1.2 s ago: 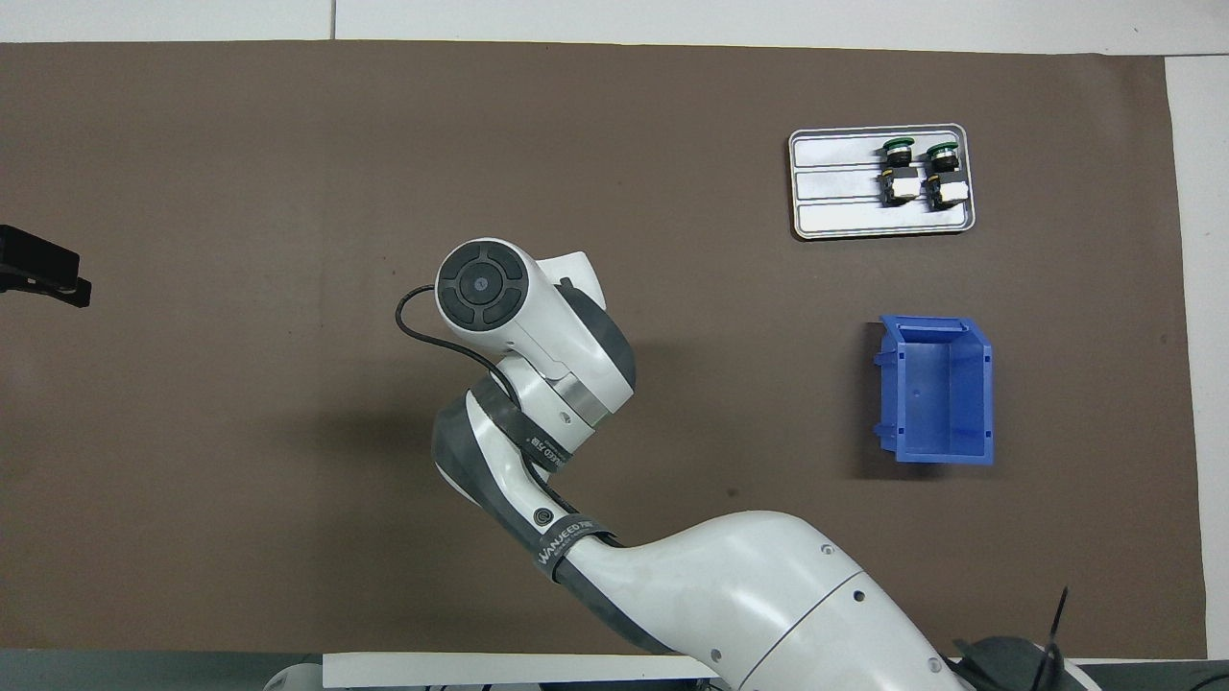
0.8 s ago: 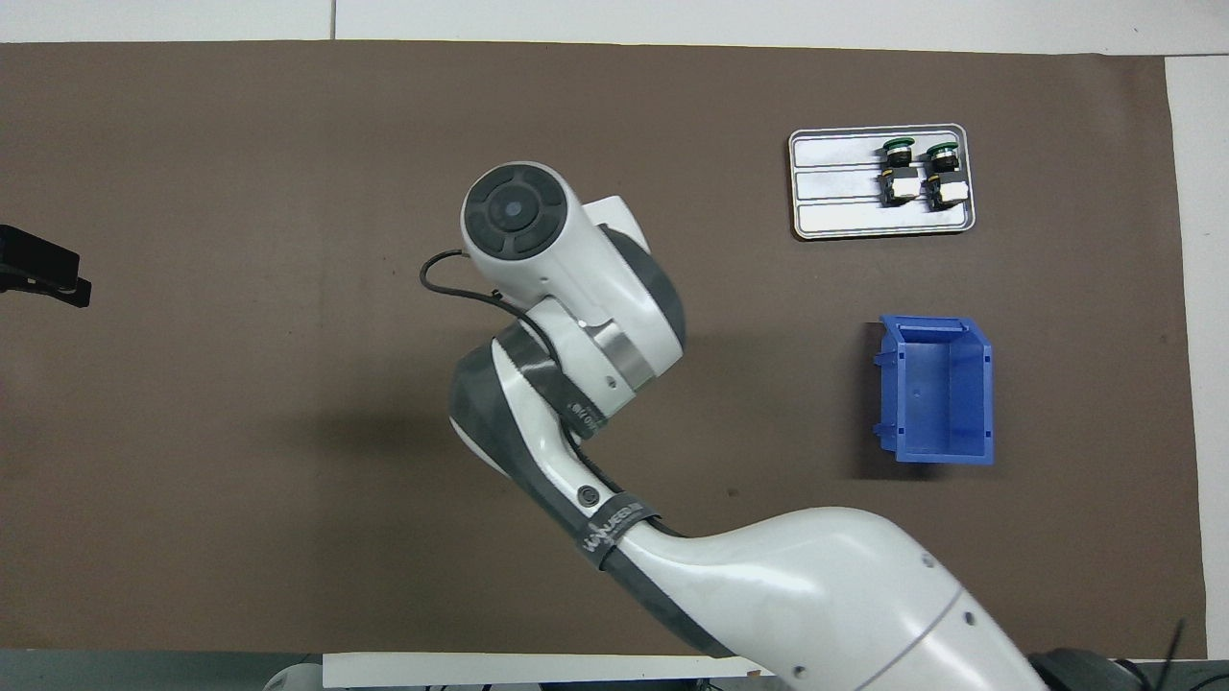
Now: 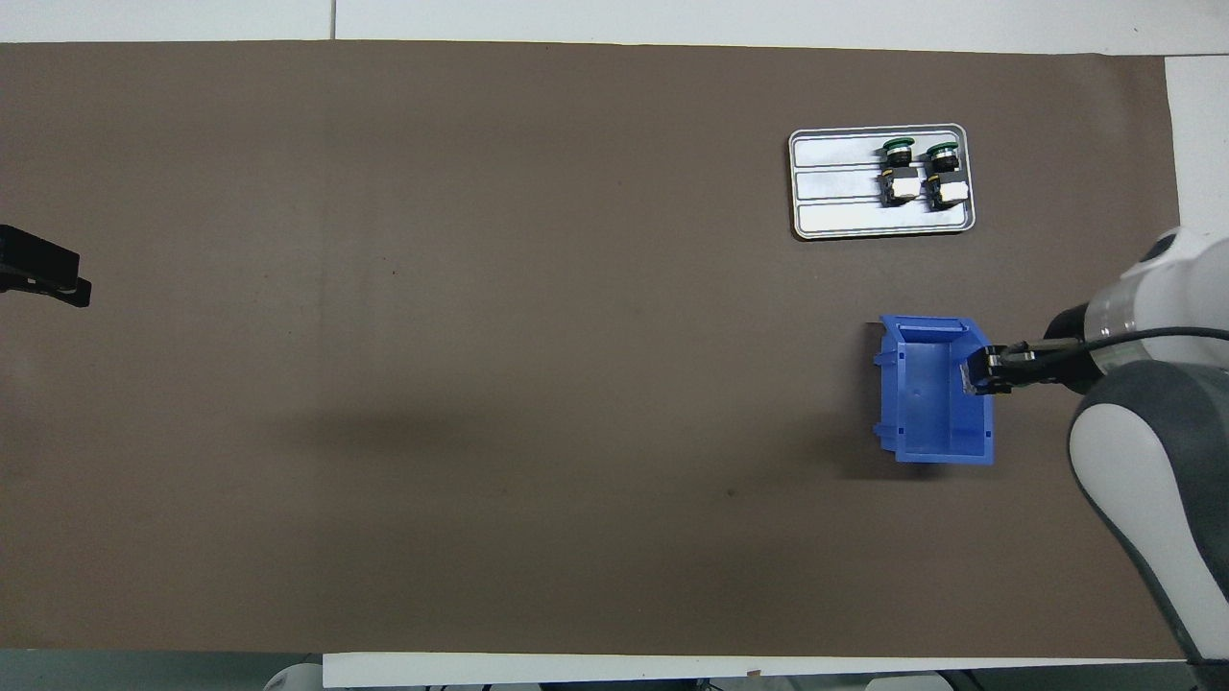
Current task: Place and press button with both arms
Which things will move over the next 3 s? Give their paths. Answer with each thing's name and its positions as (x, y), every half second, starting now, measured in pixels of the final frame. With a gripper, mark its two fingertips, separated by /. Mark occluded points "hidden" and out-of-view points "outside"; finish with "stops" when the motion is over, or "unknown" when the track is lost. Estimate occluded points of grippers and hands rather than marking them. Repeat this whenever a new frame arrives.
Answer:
robot's right gripper: (1004, 376)/(974, 376) (979, 394)/(952, 397) (955, 382)/(930, 385) (950, 372)/(910, 377) (1041, 322)/(960, 331) outside/(1124, 289) outside/(1131, 275)

